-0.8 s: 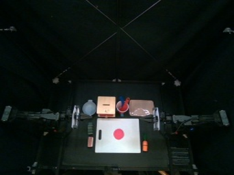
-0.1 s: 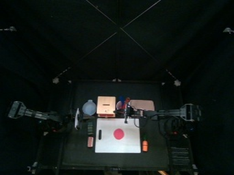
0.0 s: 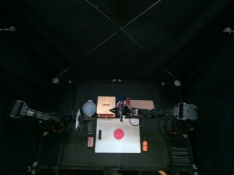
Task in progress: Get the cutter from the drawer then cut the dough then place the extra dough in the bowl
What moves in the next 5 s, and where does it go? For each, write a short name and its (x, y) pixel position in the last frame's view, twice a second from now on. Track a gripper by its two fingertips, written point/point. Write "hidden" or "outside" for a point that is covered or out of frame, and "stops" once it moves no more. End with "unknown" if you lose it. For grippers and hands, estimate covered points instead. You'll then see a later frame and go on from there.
left gripper: (95, 118)/(95, 119) (106, 120)/(106, 121) (104, 116)/(105, 117) (104, 116)/(105, 118) (105, 117)/(106, 118) (106, 116)/(108, 118) (107, 115)/(108, 117) (108, 116)/(109, 117) (108, 117)/(109, 118) (108, 119)/(108, 120) (107, 121)/(108, 121)
right gripper: (109, 110)/(109, 111) (102, 105)/(102, 107) stops

